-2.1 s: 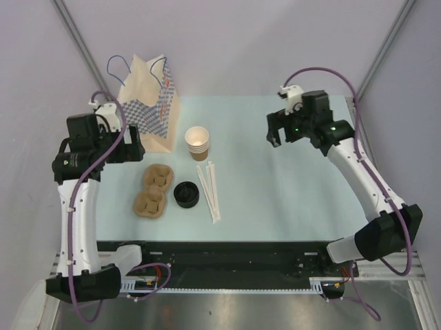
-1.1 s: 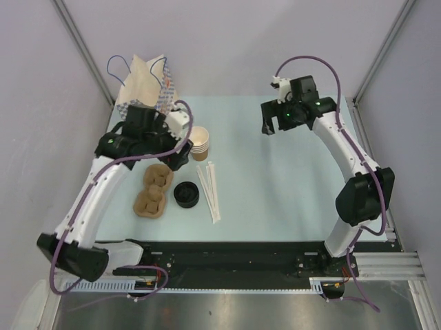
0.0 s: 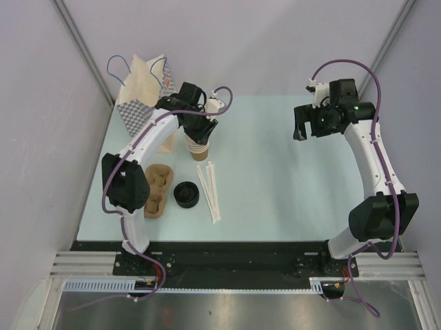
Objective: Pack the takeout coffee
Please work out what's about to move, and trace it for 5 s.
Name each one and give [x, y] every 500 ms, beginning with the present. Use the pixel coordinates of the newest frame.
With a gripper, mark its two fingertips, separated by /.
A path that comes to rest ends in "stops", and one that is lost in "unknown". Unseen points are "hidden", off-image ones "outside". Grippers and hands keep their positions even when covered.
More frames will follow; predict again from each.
robot's left gripper: [201, 138]/[207, 144] [203, 142]/[205, 145] [204, 143]/[204, 143] [204, 141]/[204, 141] [200, 137]/[200, 137] [200, 143]/[200, 143] stops
robot's right gripper: [295, 137]/[317, 132] [297, 138]/[319, 133] [297, 138]/[319, 133] [296, 138]/[318, 133] [294, 138]/[316, 133] [269, 133]/[287, 135] [220, 141]/[233, 149] [207, 136]/[218, 146] [206, 137]/[216, 148] stops

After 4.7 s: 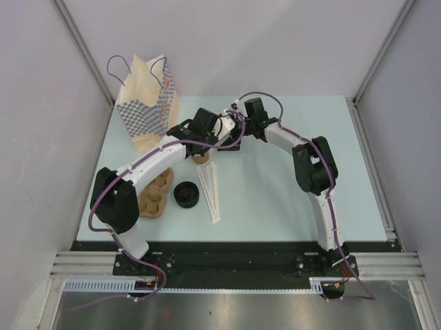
brown paper cup: hidden hidden hidden hidden hidden [251, 157] [252, 167] [253, 177] stops
robot's left gripper: [202, 145]/[202, 145] [202, 146]/[202, 146] [202, 142]/[202, 142] [200, 133]/[200, 133] [201, 119]/[201, 119] [239, 144]/[239, 144] [259, 181]/[259, 181] [257, 188]/[257, 188] [255, 176]/[258, 198] [213, 131]/[229, 153] [180, 174]/[194, 191]
robot's right gripper: [207, 139]/[218, 149] [205, 143]/[216, 153] [205, 143]/[216, 153] [205, 142]/[216, 151] [205, 140]/[216, 150] [260, 111]/[270, 123] [312, 128]/[324, 140] [316, 131]/[328, 143] [313, 130]/[326, 140] [291, 131]/[309, 131] [283, 132]/[302, 125]

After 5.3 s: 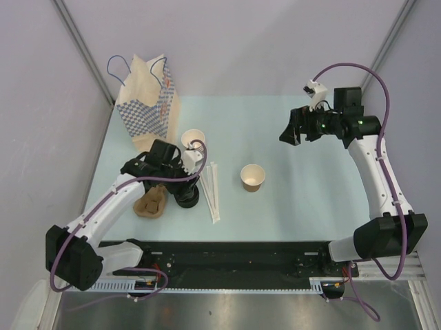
black plastic lid: [186, 192] [186, 192] [186, 192] [186, 192] [186, 192] [185, 191] [188, 184] [208, 161] [225, 174] [228, 175] [233, 168]
robot's left gripper: [183, 184]/[192, 195] [187, 188]/[196, 196] [188, 192]/[194, 197] [191, 193]/[196, 198] [192, 195]/[195, 198] [193, 197]/[193, 197] [193, 190]/[193, 190] [219, 165]/[219, 165] [227, 185]/[227, 185] [228, 186]/[228, 186] [224, 165]/[225, 172]
robot's right gripper: [281, 138]/[298, 131] [280, 141]/[298, 135] [280, 141]/[298, 135] [280, 142]/[298, 135] [280, 142]/[298, 135] [278, 142]/[295, 136] [264, 144]/[279, 138] [264, 149]/[273, 124] [249, 180]/[242, 152] [237, 189]/[229, 175] [234, 175]/[234, 174]

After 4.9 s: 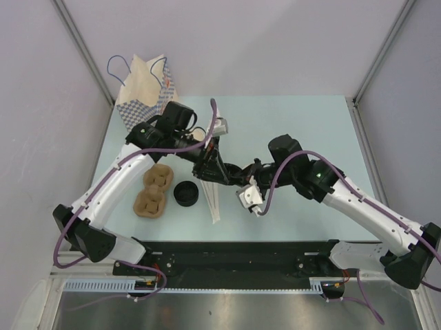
black plastic lid: [231, 174] [249, 127] [252, 127] [247, 134] [245, 136] [245, 140] [249, 155] [254, 170] stops
robot's left gripper: [228, 176]/[228, 182] [194, 102]/[204, 112] [222, 112]/[230, 124] [231, 122]/[235, 131] [236, 128]/[238, 134] [237, 129]/[238, 130] [237, 141]/[237, 141] [249, 160]/[249, 160] [249, 166]/[249, 166] stops
robot's right gripper: [233, 178]/[232, 178] [253, 133]/[254, 130] [251, 135]/[252, 133] [249, 141]/[249, 139] [245, 144]/[246, 143] [244, 144]/[244, 142] [266, 128]/[275, 124] [267, 156]/[283, 154] [267, 172]/[281, 173] [267, 169]/[280, 171] [267, 167]/[279, 170]

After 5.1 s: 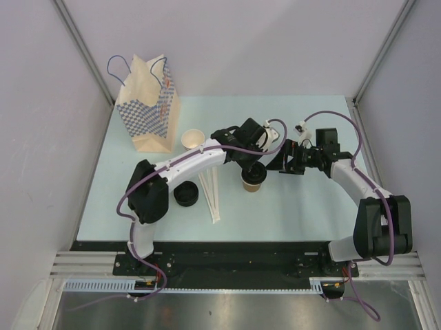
robot's left gripper: [250, 165]/[250, 165] [249, 167]/[249, 167] [250, 164]/[250, 164] [248, 166]/[248, 166] [248, 166]/[248, 166] [247, 165]/[250, 168] [243, 158]/[252, 167] [242, 153]/[243, 153] [254, 170]/[254, 170] [252, 178]/[252, 178] [251, 178]/[251, 178]
robot's right gripper: [266, 167]/[279, 170] [266, 167]/[278, 170] [265, 166]/[277, 169] [265, 166]/[277, 169] [265, 165]/[277, 168] [264, 167]/[275, 170] [264, 166]/[275, 169] [260, 164]/[264, 166] [256, 168]/[257, 168] [255, 174]/[255, 174] [256, 174]/[256, 174]

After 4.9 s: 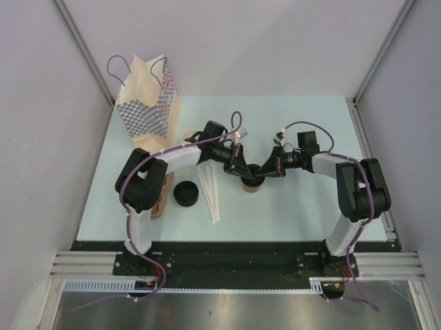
robot's left gripper: [251, 178]/[251, 178] [251, 178]/[251, 178] [251, 178]/[251, 178] [251, 177]/[251, 177] [250, 162]/[250, 162] [253, 165]/[253, 165] [254, 167]/[254, 167] [255, 169]/[255, 169] [256, 167]/[256, 167] [251, 160]/[251, 160] [253, 174]/[253, 174]

